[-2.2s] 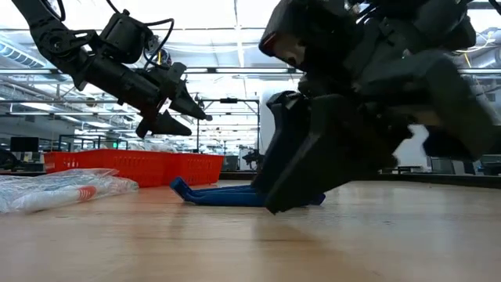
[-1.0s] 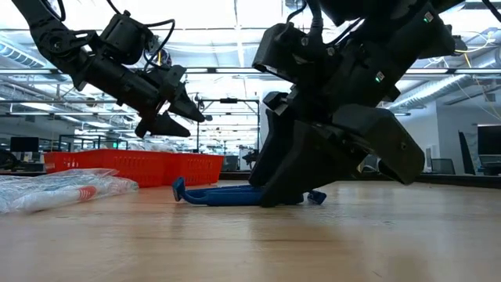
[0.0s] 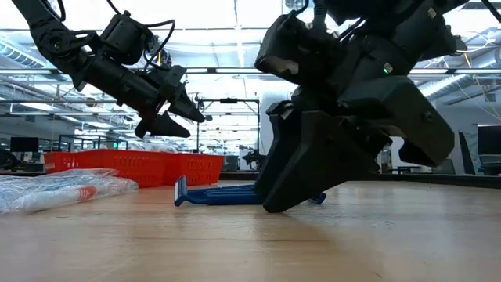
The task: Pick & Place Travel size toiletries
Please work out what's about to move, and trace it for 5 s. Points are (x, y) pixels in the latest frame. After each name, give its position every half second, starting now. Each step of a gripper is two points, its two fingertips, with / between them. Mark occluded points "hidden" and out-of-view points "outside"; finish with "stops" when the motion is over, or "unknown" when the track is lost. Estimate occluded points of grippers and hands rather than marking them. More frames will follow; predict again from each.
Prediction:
blue disposable razor: (237, 194) (236, 195) (235, 195) (233, 157) (228, 61) (265, 30) (274, 27) (273, 27) (240, 58) (200, 96) (174, 133)
robot's left gripper: (192, 135)/(204, 121) (191, 135)/(204, 122) (191, 135)/(204, 122) (191, 135)/(204, 122) (191, 138)/(202, 127) (225, 77)/(225, 59) (268, 37)/(270, 14) (276, 32)/(279, 15) (276, 42)/(277, 41) (209, 97)/(210, 95) (181, 136)/(186, 131)
robot's right gripper: (278, 215)/(266, 201) (275, 198)/(263, 185) (298, 221)/(286, 212) (297, 221)/(295, 220) (249, 81)/(248, 81) (282, 41)/(282, 42) (281, 42)/(281, 43) (281, 46)/(281, 47) (280, 56)/(281, 59) (281, 70)/(283, 77) (280, 70)/(283, 77)

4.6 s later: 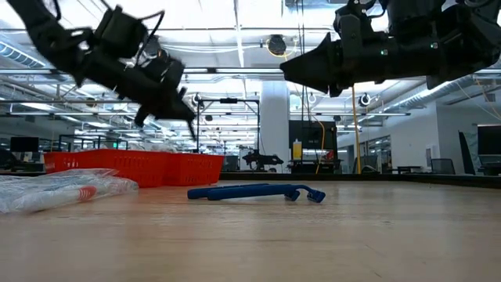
blue disposable razor: (188, 116) (174, 133) hidden hidden hidden hidden hidden hidden hidden hidden hidden
blue disposable razor: (266, 192) (266, 192) (266, 192) (266, 192) (257, 189) (252, 190) (252, 190) (251, 150) (251, 99) (250, 49) (252, 44)
blue disposable razor: (243, 191) (243, 191) (243, 191) (243, 191) (265, 165) (264, 178) (262, 184) stops
robot's left gripper: (196, 116)/(197, 115) (180, 138)/(187, 130) (183, 134)/(196, 117) (187, 129)/(199, 110) (188, 128)/(200, 109) (187, 128)/(200, 109) (187, 128)/(200, 110) (189, 127)/(200, 109) (204, 92)/(202, 76) (225, 36)/(221, 11) (254, 44)/(256, 21)
robot's right gripper: (281, 69)/(283, 76) (280, 70)/(283, 77) (280, 71)/(283, 78) (279, 106)/(275, 115) (289, 197)/(282, 194) (271, 150)/(266, 147) (278, 199)/(271, 195) (268, 177)/(267, 176) (246, 74)/(246, 75) (255, 59)/(255, 60) (255, 53)/(255, 54)

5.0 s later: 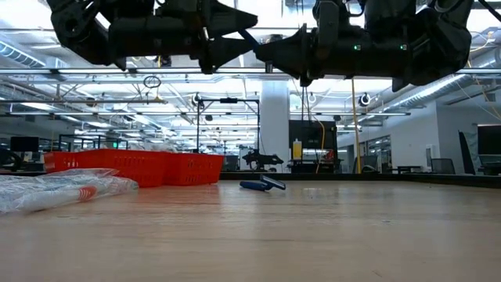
blue disposable razor: (252, 44) (251, 49) (217, 87) (189, 118) hidden hidden hidden hidden hidden hidden hidden
blue disposable razor: (262, 184) (262, 184) (262, 184) (262, 184) (262, 184) (262, 184) (261, 184) (257, 183) (254, 177) (259, 178) (278, 178)
robot's left gripper: (254, 44)/(256, 21) (255, 37)/(255, 34) (235, 84)/(236, 84) (191, 119)/(193, 120) (185, 126)/(192, 129) (178, 126)/(197, 130) (181, 126)/(201, 127) stops
robot's right gripper: (255, 53)/(255, 54) (254, 58)/(255, 60) (254, 68)/(256, 77) (254, 68)/(256, 77) (254, 68)/(257, 77) (254, 87)/(253, 98) (263, 139)/(268, 142) (258, 180)/(265, 180) (278, 199)/(281, 197) (279, 196)/(282, 194) (311, 200)/(310, 198)

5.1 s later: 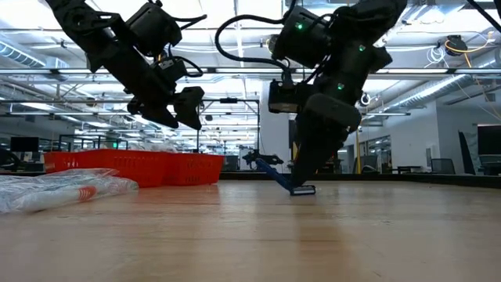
blue disposable razor: (283, 179) (303, 186) (299, 187) (303, 187) (295, 181) (284, 145) (273, 110) (264, 81) (258, 80) (253, 79) (213, 95)
robot's left gripper: (180, 127)/(200, 128) (179, 128)/(200, 129) (179, 128)/(200, 129) (179, 128)/(200, 129) (179, 128)/(200, 129) (181, 130)/(201, 130) (197, 120)/(215, 118) (241, 84)/(252, 65) (244, 75)/(254, 54) (249, 67)/(252, 61) (230, 90)/(230, 89)
robot's right gripper: (320, 202)/(317, 199) (318, 181)/(316, 180) (304, 176)/(307, 175) (313, 188)/(315, 187) (322, 208)/(321, 206) (269, 155)/(269, 154) (268, 118)/(269, 118) (266, 87)/(266, 88) (253, 80)/(253, 81) stops

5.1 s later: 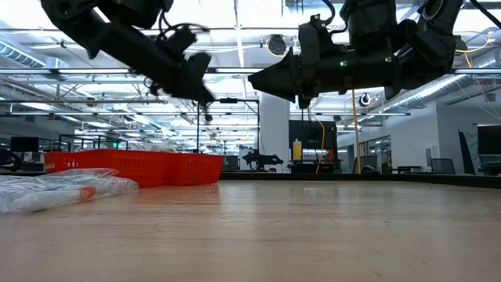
blue disposable razor: (204, 99) (188, 138) hidden hidden hidden hidden hidden hidden hidden hidden hidden
toothbrush in clear wrapper: (51, 180) (51, 180) (51, 180) (51, 180) (51, 180) (48, 176) (45, 172) (54, 116) (87, 73) (110, 99) (113, 114)
robot's left gripper: (214, 99)/(215, 98) (195, 125)/(199, 124) (176, 138)/(193, 135) (179, 137)/(196, 121) (60, 123)/(72, 99) outside outside outside (111, 51)/(111, 50) (119, 119)/(120, 119) (122, 128)/(128, 124)
robot's right gripper: (250, 81)/(252, 85) (250, 83)/(252, 88) (250, 84)/(252, 89) (247, 77)/(249, 84) (248, 89)/(250, 95) stops

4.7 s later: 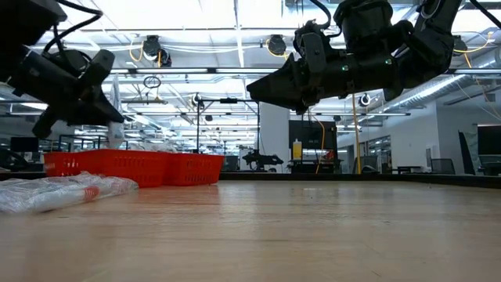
toothbrush in clear wrapper: (115, 113) (111, 114) (106, 123) (113, 137) (114, 146) (107, 146) (108, 144) (112, 136) (117, 128) (121, 120) (130, 133)
robot's left gripper: (123, 122)/(124, 120) (126, 127)/(132, 123) (129, 123)/(136, 119) (119, 132)/(136, 120) (117, 150)/(133, 141) (108, 160)/(125, 153) (129, 149)/(130, 148) (138, 99)/(139, 98) (128, 105)/(129, 103) (132, 119)/(134, 116) (132, 128)/(139, 121)

